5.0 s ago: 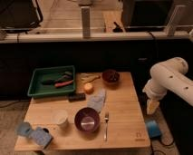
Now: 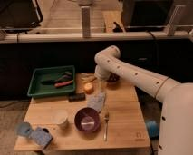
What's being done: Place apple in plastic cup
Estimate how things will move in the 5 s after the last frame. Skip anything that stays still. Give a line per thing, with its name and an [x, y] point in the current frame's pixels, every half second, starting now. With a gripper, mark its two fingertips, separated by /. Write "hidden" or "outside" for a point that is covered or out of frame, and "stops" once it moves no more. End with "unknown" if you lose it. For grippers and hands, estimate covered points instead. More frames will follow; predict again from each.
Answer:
robot's right gripper: [100, 90]/[94, 73] [98, 89]/[92, 73] [96, 88]/[90, 72] [95, 87]/[88, 72] [94, 87]/[86, 72] [93, 87]/[84, 73] [94, 87]/[85, 73] [93, 87]/[84, 74] [91, 88]/[83, 75] [91, 89]/[83, 76] [91, 90]/[82, 77]

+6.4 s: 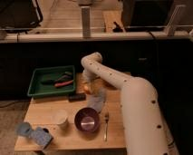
red-yellow apple: [88, 88] [89, 86] [90, 85] [91, 83] [93, 81] [96, 80] [95, 79] [83, 82] [75, 86] [68, 91] [61, 95]
robot's right gripper: [89, 90]/[82, 79] [87, 86]/[84, 83] [88, 84]/[85, 80] [90, 83]/[87, 78] [93, 82]/[89, 76] [95, 80]/[92, 74] [95, 76]/[94, 75] [82, 79]/[81, 78] [61, 83]/[60, 82] [36, 93]/[34, 93] [24, 110]/[23, 110]

